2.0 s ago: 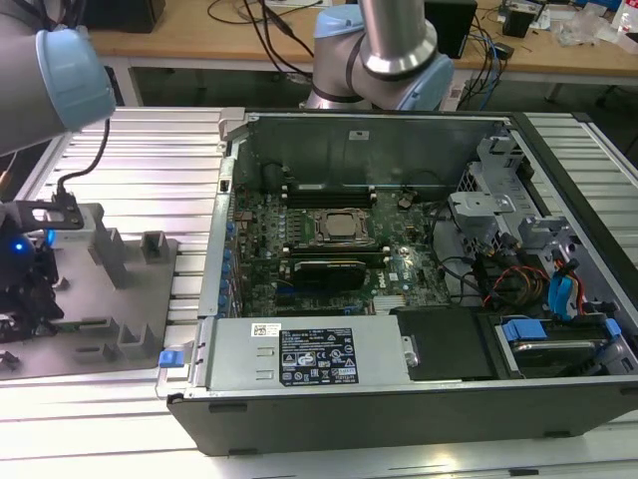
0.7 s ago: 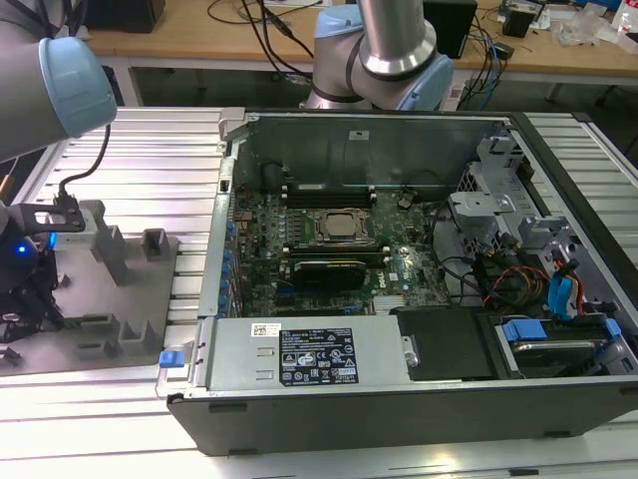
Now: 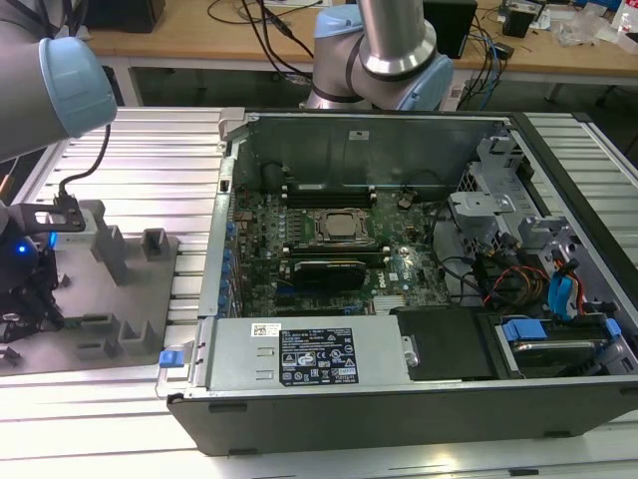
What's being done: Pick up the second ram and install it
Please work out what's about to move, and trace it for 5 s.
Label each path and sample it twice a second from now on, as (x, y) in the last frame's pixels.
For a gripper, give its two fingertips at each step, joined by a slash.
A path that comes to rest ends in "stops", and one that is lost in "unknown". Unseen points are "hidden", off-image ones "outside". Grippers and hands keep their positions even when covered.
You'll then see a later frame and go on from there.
green RAM stick: (50, 325) (49, 324) (46, 320) (44, 317) (41, 314) (38, 310) (35, 306) (31, 302) (28, 297) (24, 292) (20, 285)
black robot gripper: (51, 328)/(53, 322) (50, 326)/(52, 321) (46, 323)/(48, 318) (44, 320)/(46, 315) (41, 317)/(43, 312) (38, 313)/(40, 308) (35, 309)/(37, 304) (31, 305)/(33, 300) (27, 300)/(29, 295) (23, 295)/(25, 290) (18, 289)/(20, 284)

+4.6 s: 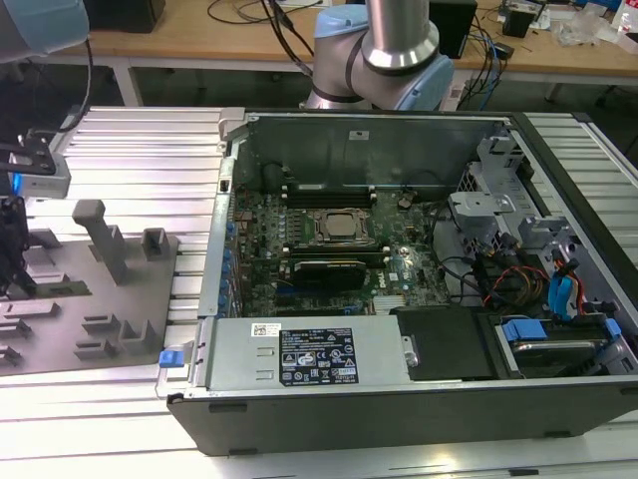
green RAM stick: (23, 291) (19, 284) (15, 276) (11, 269) (9, 262) (7, 254) (6, 246) (5, 237) (4, 228) (4, 219) (4, 209)
black robot gripper: (22, 294)/(24, 289) (17, 287)/(19, 282) (13, 280)/(15, 275) (8, 273)/(10, 268) (4, 266)/(6, 261) outside outside outside outside outside outside

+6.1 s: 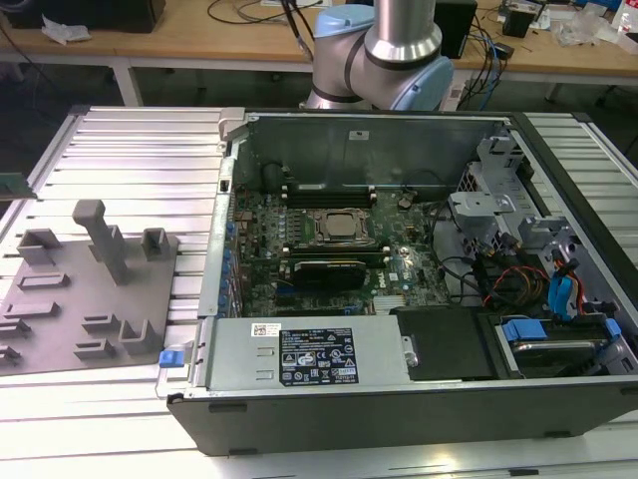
green RAM stick: (3, 187) (3, 178) (3, 169) (3, 162) (4, 162) (6, 163) (13, 163) (25, 163) (42, 163) (57, 164) (69, 164)
black robot gripper: outside outside outside outside outside outside (14, 169)/(17, 162) (24, 169)/(27, 162) (41, 169)/(44, 162) (57, 169)/(60, 162) (68, 169)/(71, 162)

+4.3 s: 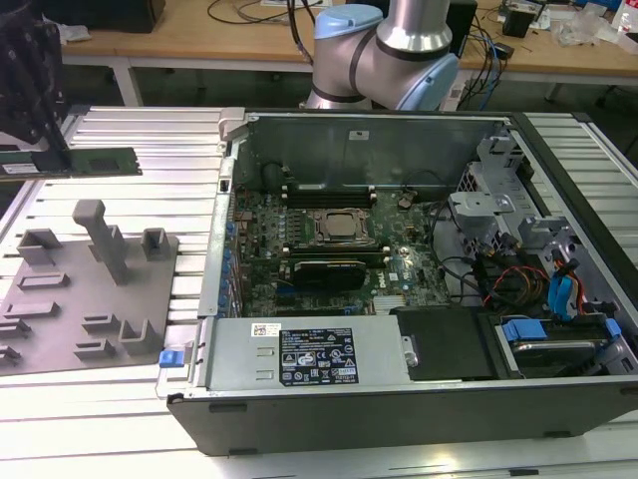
green RAM stick: (51, 164) (65, 164) (79, 164) (96, 164) (116, 164) (136, 164) (156, 164) (176, 165) (186, 165) (202, 165) (224, 167)
black robot gripper: (51, 169)/(54, 162) (64, 169)/(67, 162) (78, 169)/(81, 162) (96, 169)/(99, 162) (116, 169)/(119, 162) (136, 169)/(139, 162) (156, 169)/(159, 162) (176, 169)/(178, 162) (186, 169)/(188, 162) (202, 170)/(204, 163) (224, 172)/(226, 165)

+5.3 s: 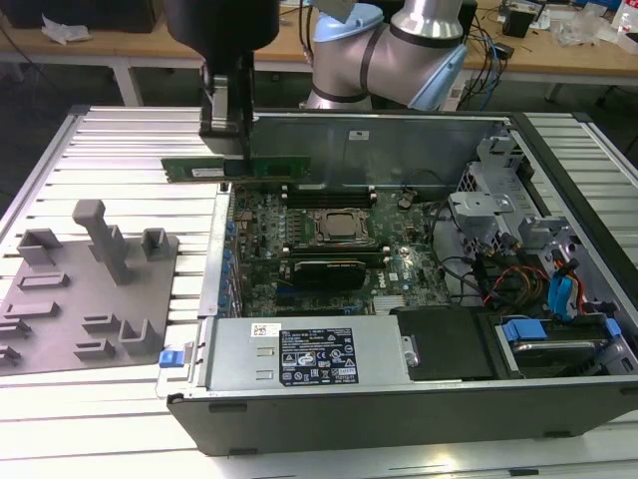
green RAM stick: (236, 169) (257, 171) (270, 174) (286, 177) (308, 179) (340, 182) (352, 183) (359, 179) (366, 177) (369, 177) (371, 178)
black robot gripper: (237, 174)/(238, 167) (257, 176)/(258, 169) (270, 178)/(271, 171) (287, 181)/(287, 174) (309, 183)/(309, 177) (341, 186)/(341, 180) (353, 187)/(353, 181) (360, 184)/(360, 178) (367, 181)/(367, 175) (370, 181)/(370, 175) (372, 182)/(372, 176)

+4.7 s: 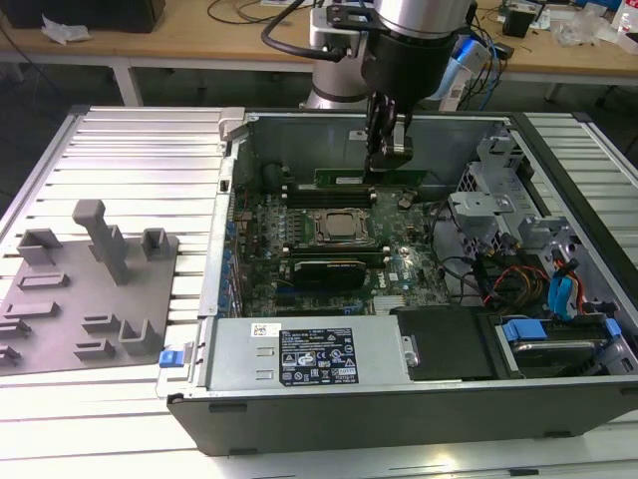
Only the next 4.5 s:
green RAM stick: (371, 178) (371, 178) (372, 178) (372, 178) (370, 185) (368, 191) (368, 196) (367, 200) (366, 205) (365, 209)
black robot gripper: (372, 182)/(372, 176) (372, 182)/(372, 176) (373, 182)/(373, 176) (373, 182)/(373, 176) (371, 189)/(371, 183) (369, 195)/(369, 189) (369, 200)/(369, 194) (368, 204)/(368, 198) (367, 209)/(367, 203) (366, 213)/(366, 207)

